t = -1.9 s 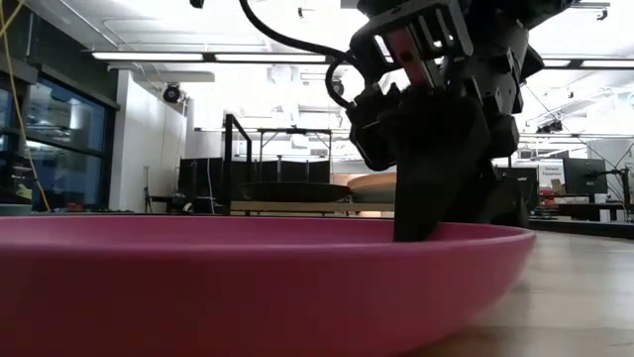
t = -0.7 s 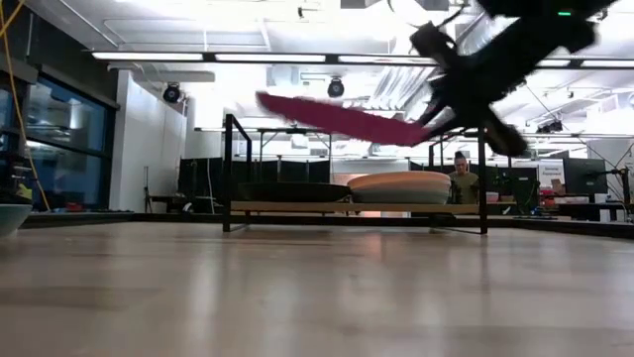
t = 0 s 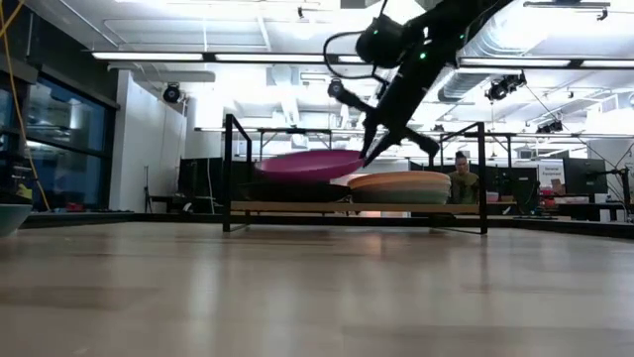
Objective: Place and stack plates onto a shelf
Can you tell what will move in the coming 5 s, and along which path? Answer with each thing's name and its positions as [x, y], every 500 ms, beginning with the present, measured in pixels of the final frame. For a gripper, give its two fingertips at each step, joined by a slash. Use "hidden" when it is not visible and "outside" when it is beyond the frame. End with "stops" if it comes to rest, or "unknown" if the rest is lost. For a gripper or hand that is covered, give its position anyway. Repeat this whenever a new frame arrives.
pink plate: [309, 166] [299, 175] [291, 182] stops
dark teal plate: [8, 219] [8, 219] [8, 219] [8, 219] [8, 219] [8, 219] [8, 219] [6, 219] [12, 217] [23, 215] [171, 57]
robot's left gripper: outside outside outside outside outside outside [77, 142]/[65, 128] [22, 203]/outside [12, 225]/outside outside [192, 95]/[192, 95]
robot's right gripper: [362, 163]/[362, 163] [348, 169]/[349, 170] [326, 149]/[346, 165] [377, 105]/[396, 123] [395, 14]/[402, 47] outside/[400, 33] [395, 3]/[401, 36] [399, 18]/[406, 49] [400, 21]/[407, 52] [401, 25]/[409, 56] [405, 20]/[412, 50]

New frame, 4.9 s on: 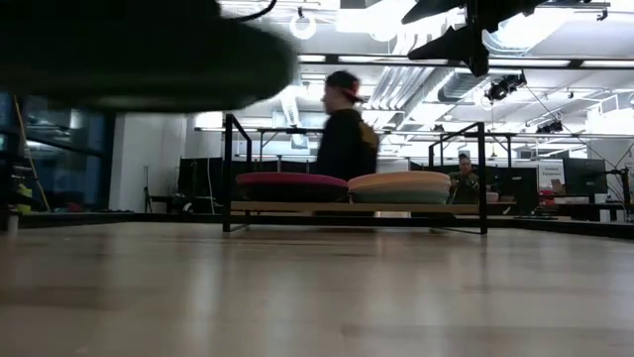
dark teal plate: [134, 63] [321, 30] [350, 65] [346, 78] [349, 79] [352, 72] [335, 89] [307, 133] [294, 163] [291, 172] [289, 176]
robot's left gripper: [162, 115]/[162, 115] [299, 43]/[299, 43] [297, 71]/[297, 71] [293, 89]/[293, 89] [298, 88]/[298, 87] [296, 82]/[301, 78] outside outside stops
robot's right gripper: [402, 26]/[409, 55] outside/[444, 26] [441, 12]/[449, 37] [418, 56]/[434, 78] [388, 72]/[403, 95] [395, 82]/[396, 83] [396, 96]/[396, 96] [356, 143]/[356, 143] [340, 163]/[340, 163] [334, 163]/[350, 173] [367, 125]/[384, 135]

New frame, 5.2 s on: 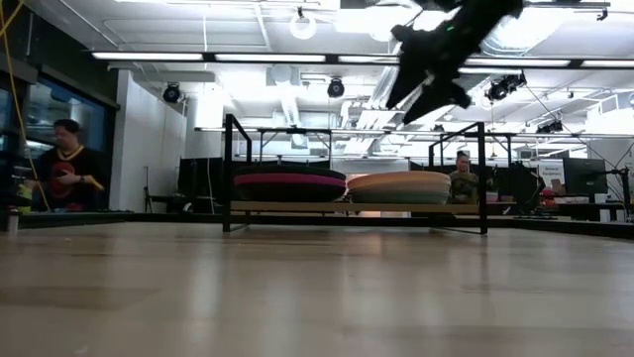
robot's left gripper: outside outside outside [194, 39]/[194, 39] [190, 53]/[190, 53] [190, 55]/[190, 55] [183, 50]/[183, 50] [176, 76]/[176, 76] [170, 86]/[170, 86] stops
robot's right gripper: [387, 111]/[401, 123] [395, 12]/[399, 41] [395, 8]/[398, 37] [396, 2]/[398, 33] outside/[427, 23] [485, 26]/[484, 29] [511, 40]/[511, 40] [509, 70]/[509, 70] [505, 85]/[505, 85] stops

